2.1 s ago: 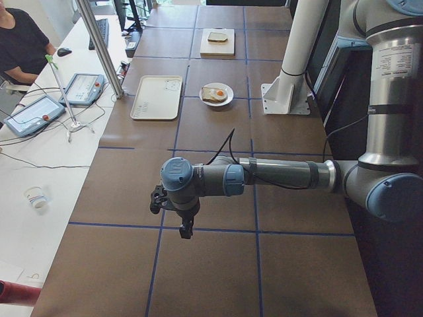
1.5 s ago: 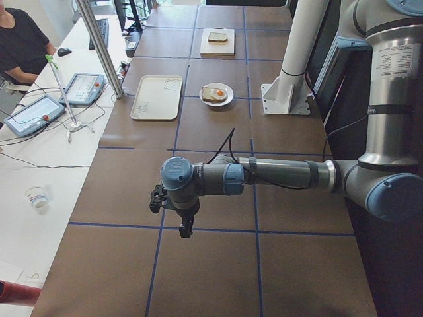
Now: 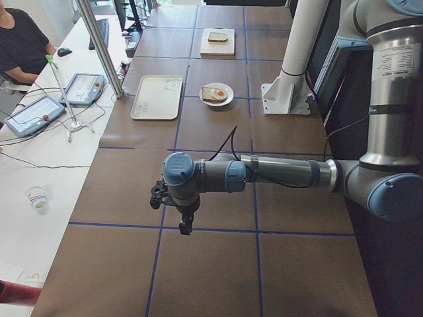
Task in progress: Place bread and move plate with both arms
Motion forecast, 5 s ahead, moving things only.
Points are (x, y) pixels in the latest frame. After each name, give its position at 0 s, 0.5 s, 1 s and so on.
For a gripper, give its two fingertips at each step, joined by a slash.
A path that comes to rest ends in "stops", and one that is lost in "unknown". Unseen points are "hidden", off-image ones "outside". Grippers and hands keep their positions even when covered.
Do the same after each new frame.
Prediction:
robot's left gripper: (190, 230)/(195, 206) (189, 226)/(195, 202) (190, 225)/(196, 201) (191, 224)/(196, 201) (190, 224)/(196, 200) (189, 222)/(195, 199) stops
robot's right gripper: (205, 4)/outside (205, 4)/(206, 1) (209, 13)/(211, 10) (215, 28)/(217, 24) (218, 35)/(220, 31) (218, 37)/(220, 32) (218, 37)/(220, 33) (218, 38)/(220, 34) (219, 37)/(219, 36) (219, 37)/(219, 37) (219, 34)/(219, 33)

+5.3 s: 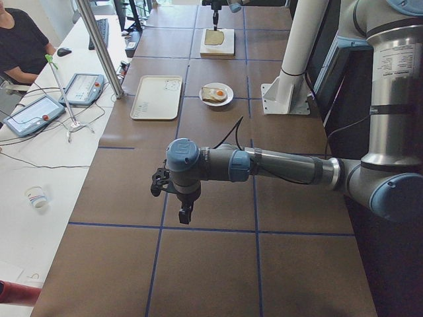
plain bread slice: (214, 38) (205, 41) (196, 46) (204, 64) (212, 82) (214, 87) (215, 91) stops
robot's left gripper: (188, 220)/(194, 197) (189, 221)/(195, 197) (190, 221)/(195, 198) (190, 222)/(194, 199) (190, 223)/(194, 199) (190, 223)/(194, 199) (189, 222)/(194, 199) (189, 222)/(194, 198) (190, 222)/(194, 198) (187, 217)/(192, 194) (179, 188)/(184, 167)
robot's right gripper: (216, 32)/(216, 32) (205, 32)/(205, 32) (198, 39)/(198, 39) (205, 60)/(205, 60) (215, 75)/(215, 75) (218, 84)/(218, 84) (218, 85)/(218, 85) (216, 84)/(216, 84) (216, 85)/(215, 84) (210, 77)/(210, 77) (200, 61)/(201, 60)

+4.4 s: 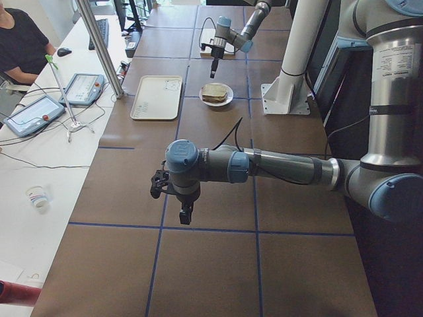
robot's left gripper: (189, 220)/(194, 197) (182, 196)/(187, 175) (181, 167)/(185, 148) (189, 143)/(188, 124) (197, 123)/(194, 106) (208, 113)/(204, 97) (214, 108)/(210, 96) (217, 109)/(214, 100) (220, 108)/(218, 101) stops
robot's right gripper: (212, 80)/(212, 80) (202, 66)/(203, 65) (201, 54)/(200, 49) (203, 43)/(201, 35) (203, 27)/(200, 21) (204, 21)/(202, 16) (204, 19)/(202, 15) stops

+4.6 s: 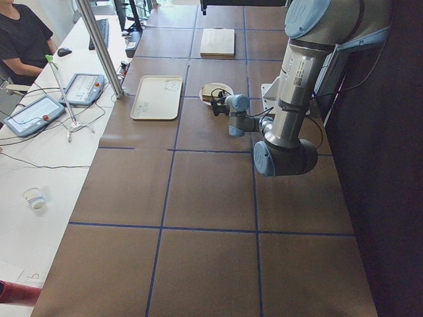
plain bread slice: (214, 91) (214, 89) (214, 87) (211, 84) (194, 77) (175, 78) (159, 86) (155, 89) stops
round white plate: (216, 94) (216, 92) (217, 90) (214, 87) (198, 80) (178, 82) (162, 90) (158, 93) stops
toast with fried egg: (214, 94) (214, 93) (214, 91) (211, 88) (195, 81) (176, 83) (160, 90) (157, 93) hidden hidden hidden
robot's left gripper: (221, 106)/(219, 100) (221, 105)/(220, 101) (221, 102)/(221, 101) (222, 95)/(222, 94) (211, 86)/(211, 85) (185, 86)/(185, 85) (173, 94)/(172, 94) (169, 97)/(169, 96) (166, 104)/(159, 94) (162, 111)/(154, 98) (160, 132)/(155, 115)
robot's right gripper: (205, 17)/(203, 13) (204, 15)/(203, 12) (204, 14)/(202, 10) (204, 14)/(203, 10) (204, 11)/(203, 7) (203, 8)/(203, 4) (204, 7)/(204, 2) (208, 4)/outside (208, 3)/outside (208, 4)/outside (211, 4)/outside

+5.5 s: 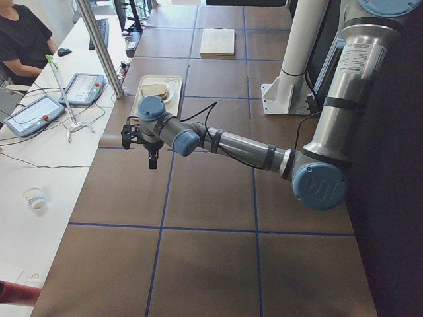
robot's left gripper: (154, 167)/(155, 148) (154, 201)/(159, 179) (174, 233)/(179, 209) (189, 244)/(192, 219) (196, 237)/(199, 213) stops

